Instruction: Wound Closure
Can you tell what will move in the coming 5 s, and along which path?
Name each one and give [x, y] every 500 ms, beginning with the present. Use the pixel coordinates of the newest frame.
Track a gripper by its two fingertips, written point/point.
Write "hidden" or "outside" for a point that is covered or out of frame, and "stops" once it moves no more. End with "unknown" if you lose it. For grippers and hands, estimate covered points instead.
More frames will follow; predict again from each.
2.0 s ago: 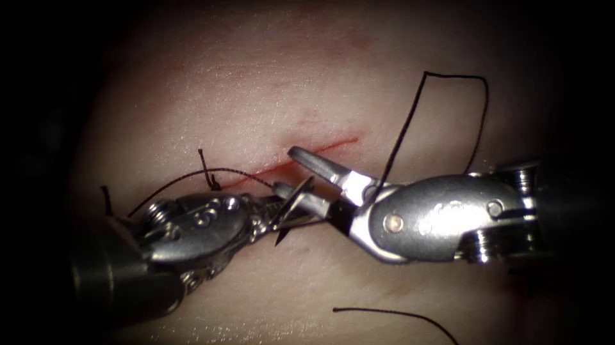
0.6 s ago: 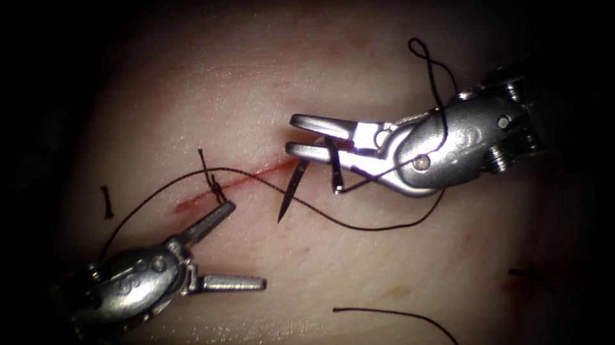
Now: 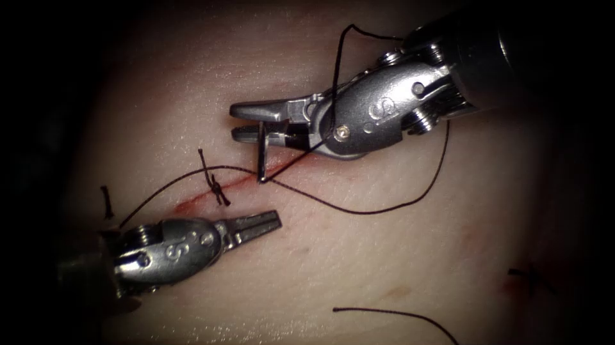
curved suture needle: [262, 151] [248, 158] [274, 140] [275, 145] [276, 149] [278, 146] [273, 149] [266, 155] [256, 159] [247, 161] [241, 164]
black suture thread: [332, 182] [325, 179] [327, 182] [355, 191] [383, 200] [412, 195] [421, 190] [424, 186] [418, 179] [406, 173] [402, 172]
left gripper: [275, 214]/[280, 224] [276, 209]/[280, 220] [150, 158]/[185, 218] [190, 229]/[212, 266] [230, 300]/[239, 314] outside outside outside [246, 219]/[262, 252] [261, 205]/[270, 224] [261, 209]/[270, 227]
right gripper: [231, 110]/[233, 133] [218, 117]/[222, 137] [242, 95]/[244, 118] [244, 100]/[245, 122] [246, 104]/[247, 127] [248, 100]/[249, 123] [242, 104]/[243, 127] [234, 110]/[235, 133] [224, 113]/[225, 135] [215, 114]/[218, 135] [210, 118]/[213, 138]

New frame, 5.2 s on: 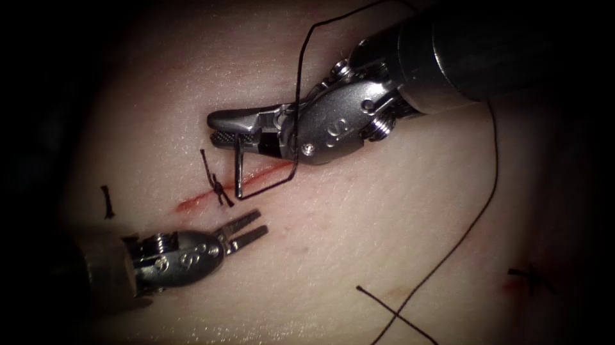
curved suture needle: [238, 166] [242, 186] [246, 207] [250, 218] [255, 224] [265, 211] [270, 174] [258, 167] [248, 148] [245, 140] [245, 142]
black suture thread: [401, 172] [389, 167] [377, 162] [373, 160] [374, 159] [379, 158] [378, 151] [371, 149] [366, 143] [362, 138] [364, 136]
left gripper: [258, 212]/[267, 229] [247, 219]/[255, 235] [236, 225]/[243, 242] [232, 231]/[238, 245] [233, 236]/[237, 247] [249, 233]/[254, 245] [264, 207]/[269, 217] [272, 204]/[277, 213] [269, 214]/[273, 221] [266, 218]/[269, 225] [263, 219]/[267, 226]
right gripper: [208, 120]/[211, 139] [212, 147]/[216, 164] [216, 175]/[221, 188] [222, 190]/[227, 202] [230, 196]/[233, 209] [241, 179]/[243, 194] [245, 139]/[244, 158] [231, 135]/[232, 153] [221, 123]/[222, 142] [218, 113]/[218, 130] [218, 107]/[216, 123]

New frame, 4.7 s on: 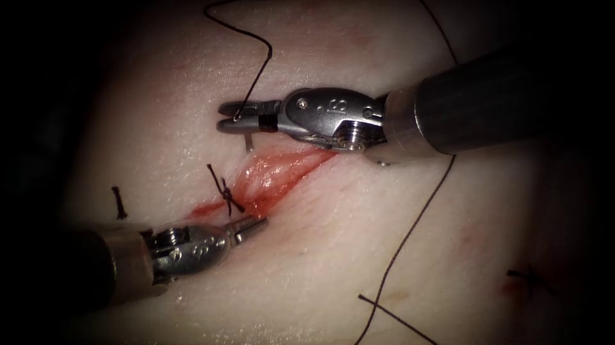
curved suture needle: [245, 141] [245, 142] [244, 156] [246, 176] [251, 200] [251, 206] [247, 195] [245, 191] [254, 219] [261, 207] [262, 197]
black suture thread: [361, 137] [366, 135] [370, 134] [371, 134] [358, 139] [340, 145] stops
left gripper: [264, 218]/[267, 225] [263, 219]/[266, 227] [259, 221]/[263, 229] [255, 224]/[258, 233] [250, 229]/[253, 238] [246, 223]/[249, 232] [244, 214]/[249, 223] [244, 217]/[248, 226] [240, 225]/[245, 234] [237, 236]/[243, 252] [256, 219]/[263, 260]
right gripper: [219, 109]/[217, 126] [217, 105]/[215, 121] [215, 115]/[213, 130] [216, 135]/[213, 149] [221, 160]/[218, 174] [228, 162]/[226, 191] [217, 140]/[215, 188] [209, 136]/[206, 167] [219, 167]/[217, 183] [238, 147]/[235, 187] [275, 135]/[272, 181]

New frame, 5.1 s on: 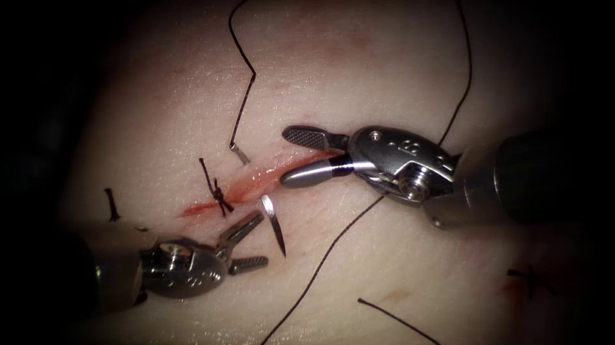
curved suture needle: [262, 196] [265, 196] [263, 190] [256, 187] [257, 217] [255, 265] [270, 241] [271, 228] [272, 230] [281, 224] [292, 216]
black suture thread: [342, 142] [342, 142] [337, 137] [336, 135] [351, 144] [358, 151] [362, 153] [364, 153] [365, 153] [362, 152] [359, 149]
left gripper: [261, 214]/[268, 262] [277, 199]/[276, 240] [289, 197]/[288, 219] [292, 210]/[294, 225] [297, 246]/[300, 264] [294, 301]/[296, 321] [306, 295]/[306, 317] [308, 287]/[307, 308] [310, 286]/[309, 306] [289, 270]/[294, 321] [262, 249]/[274, 338]
right gripper: [283, 133]/[281, 180] [309, 133]/[306, 182] [321, 138]/[318, 181] [323, 156]/[321, 182] [326, 180]/[324, 189] [312, 194]/[311, 203] [286, 190]/[287, 218] [276, 190]/[276, 218] [256, 200]/[258, 226] [257, 192]/[258, 213] [263, 180]/[264, 195]

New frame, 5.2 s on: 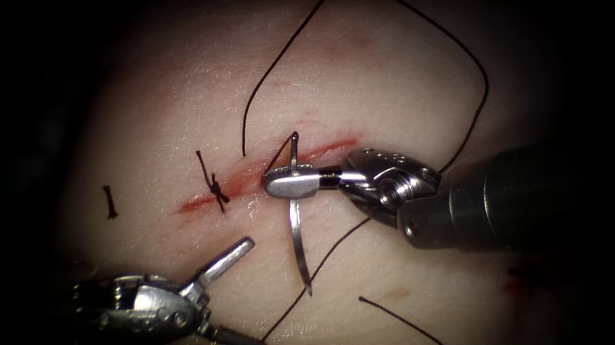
curved suture needle: [296, 213] [299, 213] [298, 213] [295, 211] [288, 199] [272, 181] [263, 166] [255, 160] [251, 156] [255, 154] [259, 152]
black suture thread: [357, 149] [353, 149] [348, 156] [334, 171] [327, 178] [328, 172] [332, 181] [329, 187] [328, 187] [332, 182] [335, 176]
left gripper: [251, 241]/[266, 344] [253, 216]/[258, 253] [259, 189]/[260, 198] [256, 170]/[257, 178] [245, 172]/[244, 181] [244, 180]/[241, 194] [249, 179]/[239, 201] [244, 179]/[236, 206] [240, 184]/[235, 214] [238, 195]/[237, 226] [236, 206]/[240, 239]
right gripper: [265, 175]/[266, 188] [269, 168]/[270, 181] [269, 165]/[269, 179] [268, 161]/[268, 177] [264, 147]/[264, 164] [251, 124]/[249, 141] [240, 111]/[238, 128] [232, 103]/[229, 122] [228, 100]/[225, 119] [231, 103]/[228, 122] [234, 106]/[231, 124]

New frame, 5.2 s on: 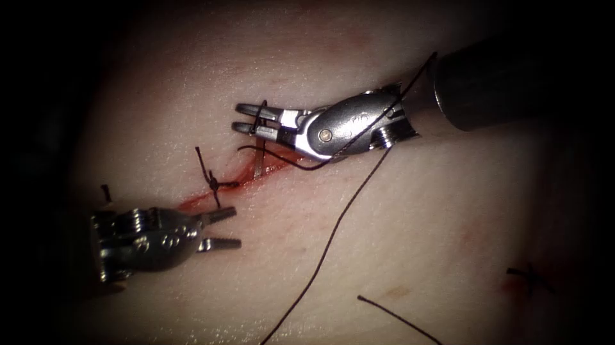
curved suture needle: [260, 151] [256, 158] [253, 157] [252, 160] [251, 163] [251, 169] [251, 175] [253, 179] [254, 183] [253, 187] [251, 190]
black suture thread: [336, 173] [335, 175] [335, 175] [336, 175] [336, 175] [338, 177] [341, 179] [342, 182] [344, 185] [341, 191] [334, 200]
left gripper: [235, 211]/[241, 243] [257, 230]/[261, 255] [261, 234]/[266, 257] [261, 233]/[266, 254] [260, 234]/[264, 254] [256, 238]/[260, 257] [250, 242]/[256, 258] [248, 246]/[255, 260] [247, 250]/[253, 263] [243, 255]/[249, 265] [238, 260]/[242, 269]
right gripper: [235, 107]/[233, 126] [226, 120]/[225, 138] [222, 117]/[222, 135] [221, 113]/[221, 130] [219, 112]/[219, 130] [218, 118]/[217, 135] [219, 125]/[218, 140] [221, 136]/[220, 149] [223, 148]/[222, 159] [223, 157]/[222, 168] [222, 166]/[221, 176]

